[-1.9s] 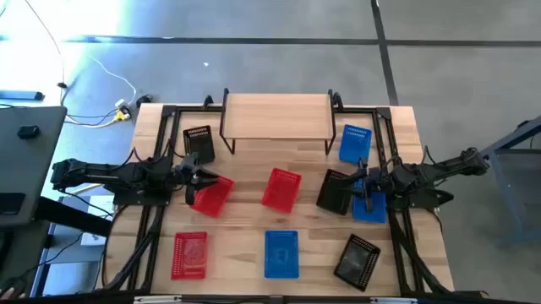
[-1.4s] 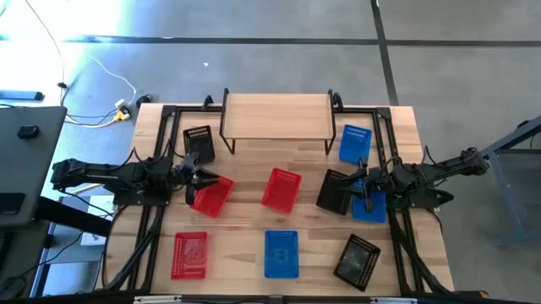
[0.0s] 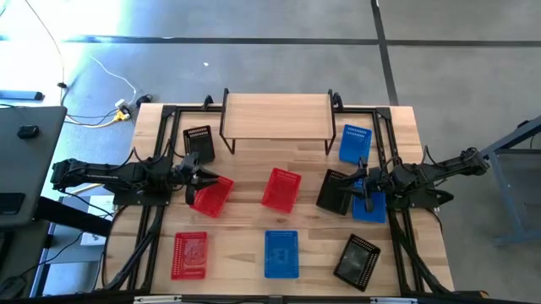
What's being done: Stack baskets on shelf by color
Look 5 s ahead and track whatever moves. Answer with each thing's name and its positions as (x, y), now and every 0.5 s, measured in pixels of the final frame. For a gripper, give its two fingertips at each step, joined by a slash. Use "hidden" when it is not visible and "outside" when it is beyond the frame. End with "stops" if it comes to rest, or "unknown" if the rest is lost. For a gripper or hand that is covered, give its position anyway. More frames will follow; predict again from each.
red plastic basket: (212, 194) (212, 194) (212, 194) (212, 194) (212, 194) (212, 194) (212, 194) (212, 194) (214, 193) (209, 191) (229, 185)
robot's left gripper: (219, 178)/(219, 182) (219, 178)/(219, 182) (219, 174)/(219, 179) (219, 176)/(217, 181) (210, 180)/(207, 187) (208, 189)/(205, 196) (207, 203)/(204, 210) (206, 207)/(204, 214) (205, 208)/(203, 215) (204, 210)/(204, 210) (223, 209)/(223, 209)

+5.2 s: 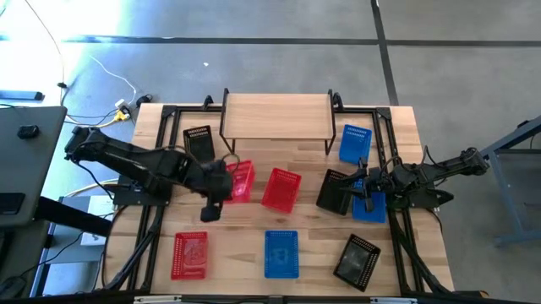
red plastic basket: (237, 182) (238, 106) (237, 87) (240, 104) (241, 111) stops
robot's left gripper: (232, 198)/(232, 198) (242, 129)/(242, 129) (237, 106)/(238, 106) (241, 124)/(241, 124) (240, 129)/(240, 129) (240, 128)/(240, 130) (242, 131)/(242, 133) (239, 123)/(240, 131) (239, 127)/(240, 135) (239, 156)/(240, 164) (240, 188)/(240, 196)

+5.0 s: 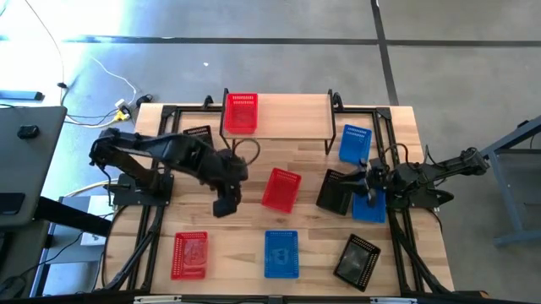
robot's left gripper: (240, 188)/(240, 196) (226, 203)/(227, 212) (212, 199)/(213, 207) stops
robot's right gripper: (339, 182)/(338, 177) (350, 167)/(348, 162) (340, 181)/(340, 176) (332, 203)/(333, 197) (332, 217)/(334, 211) (329, 218)/(332, 212) (326, 213)/(329, 207) (330, 203)/(333, 197) (329, 201)/(332, 195) (329, 203)/(331, 197) (329, 202)/(330, 201)

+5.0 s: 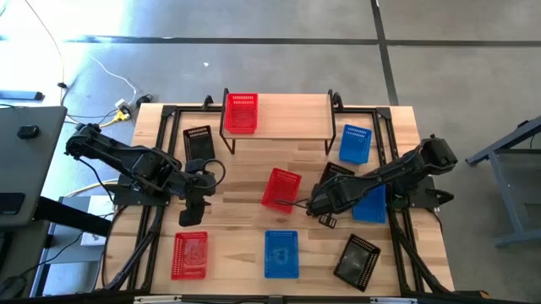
black plastic basket: (334, 185) (320, 186) (307, 156) (312, 120) (314, 114) stops
robot's left gripper: (211, 196)/(210, 204) (211, 196)/(210, 204) (211, 196)/(210, 204) (211, 195)/(213, 203) (211, 195)/(213, 203) (211, 195)/(213, 203) (211, 195)/(213, 203) (211, 196)/(212, 203) (211, 195)/(213, 202) (231, 204)/(232, 214) (248, 228)/(247, 239)
robot's right gripper: (329, 202)/(330, 201) (316, 202)/(316, 202) (308, 176)/(308, 176) (316, 138)/(316, 138) (320, 131)/(320, 131) (319, 129)/(319, 129) (319, 131)/(319, 130) (320, 132)/(321, 125) (321, 133)/(323, 127) (311, 143)/(315, 137) (307, 143)/(311, 138)

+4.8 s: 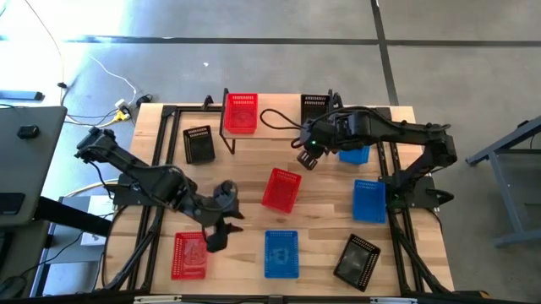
robot's left gripper: (244, 220)/(243, 230) (256, 238)/(255, 249) (264, 251)/(263, 262) (269, 261)/(267, 271) (275, 259)/(274, 270) (275, 268)/(274, 279) (275, 272)/(274, 283) (274, 272)/(272, 283) (272, 268)/(272, 277) (272, 271)/(272, 272) (268, 276)/(268, 276)

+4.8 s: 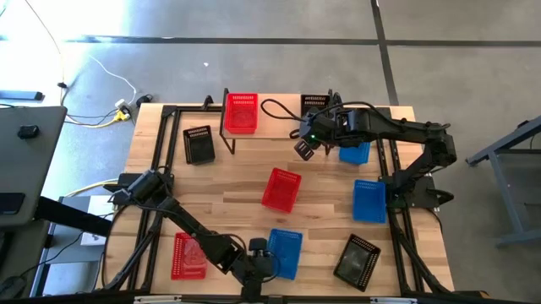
blue plastic basket: (283, 254) (278, 243) (273, 232) (274, 201) (275, 154) (275, 120) (277, 112) stops
robot's left gripper: (269, 275)/(269, 276) (263, 266)/(263, 266) (259, 248)/(259, 248) (258, 220)/(258, 220) (263, 171)/(263, 171) (262, 134)/(262, 134) (269, 130)/(269, 130) (269, 130)/(269, 130) (269, 128)/(269, 131) (269, 125)/(270, 134) (269, 120)/(271, 130)
robot's right gripper: (306, 133)/(311, 128) (306, 133)/(311, 128) (306, 133)/(311, 128) (309, 130)/(314, 126) (317, 117)/(323, 113) (329, 99)/(336, 95) (332, 97)/(338, 93) (332, 97)/(338, 93) (332, 97)/(338, 93) (329, 100)/(336, 96) (321, 126)/(327, 121)

